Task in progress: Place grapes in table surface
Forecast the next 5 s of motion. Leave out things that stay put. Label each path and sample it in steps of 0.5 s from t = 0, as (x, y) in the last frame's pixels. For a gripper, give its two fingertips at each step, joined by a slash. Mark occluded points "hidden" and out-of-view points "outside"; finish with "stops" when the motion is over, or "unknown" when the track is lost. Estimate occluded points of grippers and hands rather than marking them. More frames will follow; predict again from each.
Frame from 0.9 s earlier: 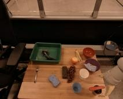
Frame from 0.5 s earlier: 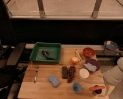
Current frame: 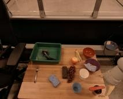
robot's right gripper: (106, 95)/(96, 78) (106, 95)/(96, 78) (106, 95)/(96, 78) (107, 88)/(93, 74) (97, 79)/(82, 68) (92, 78)/(78, 68) (89, 76)/(75, 66) (78, 71)/(66, 61) (74, 71)/(63, 62) (73, 73)/(63, 63) (75, 74)/(66, 64)

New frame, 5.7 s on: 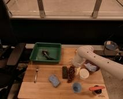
bunch of dark red grapes: (71, 73) (71, 74) (72, 75) (72, 76) (72, 74) (71, 65) (71, 56) (73, 56) (75, 64) (75, 69) (75, 72)
white paper cup: (84, 74) (85, 74) (86, 75) (87, 75) stops
robot's right gripper: (75, 74)/(67, 64) (76, 76)/(68, 66) (76, 78)/(71, 69) (75, 74)/(73, 73) (74, 72)/(73, 71) (73, 62)/(73, 62) (74, 53)/(74, 53) (76, 53)/(76, 52) (78, 62)/(78, 61) (80, 72)/(76, 64) (80, 75)/(76, 64)

